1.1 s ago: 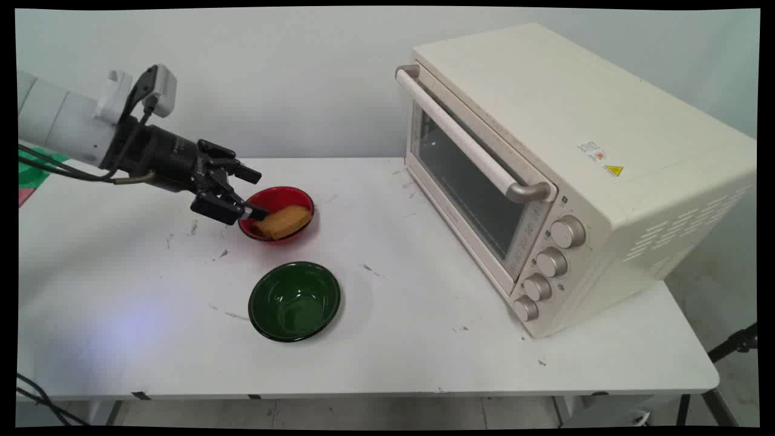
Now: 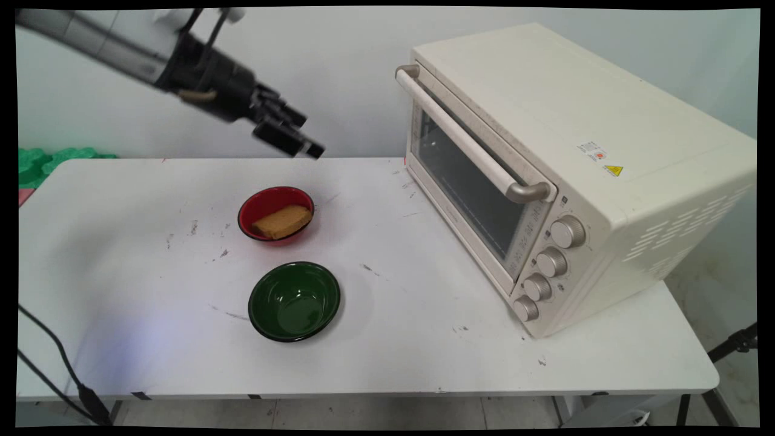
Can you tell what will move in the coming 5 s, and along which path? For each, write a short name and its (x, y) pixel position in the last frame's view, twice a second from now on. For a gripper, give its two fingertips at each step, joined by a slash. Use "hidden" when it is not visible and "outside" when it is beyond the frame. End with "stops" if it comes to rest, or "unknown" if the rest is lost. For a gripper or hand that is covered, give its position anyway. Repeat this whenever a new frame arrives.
glass oven door with handle: (469, 176) (469, 176) (469, 176) (469, 176) (469, 176) (468, 176) (466, 177) (463, 178) (452, 183) (439, 189) (426, 197)
black robot gripper: (320, 154)/(303, 121) (379, 115)/(357, 87) (435, 98)/(414, 80) (446, 105)/(429, 91) (457, 113)/(444, 102) (465, 120)/(455, 111) (459, 125)/(451, 116) (453, 131)/(445, 122) (430, 145)/(423, 136) (405, 161)/(398, 152) (380, 175)/(373, 167)

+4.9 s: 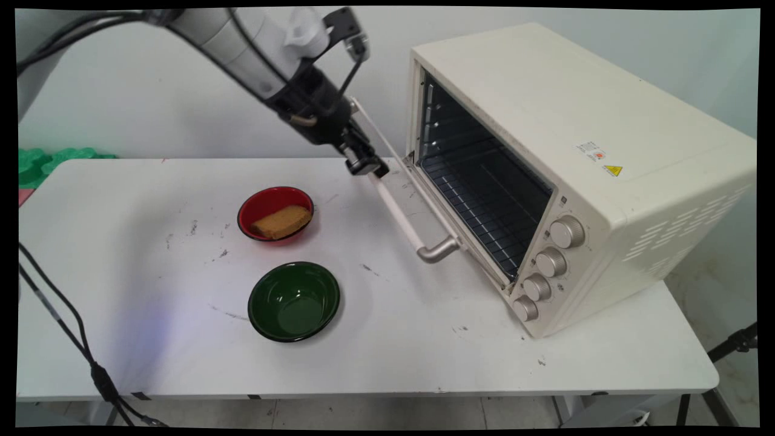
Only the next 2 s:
glass oven door with handle: (427, 195) (420, 201) (415, 207) (411, 212) (408, 214)
black robot gripper: (385, 173)/(378, 165) (365, 181)/(359, 173) (354, 185)/(348, 177) (349, 191)/(343, 183) (346, 196)/(340, 189)

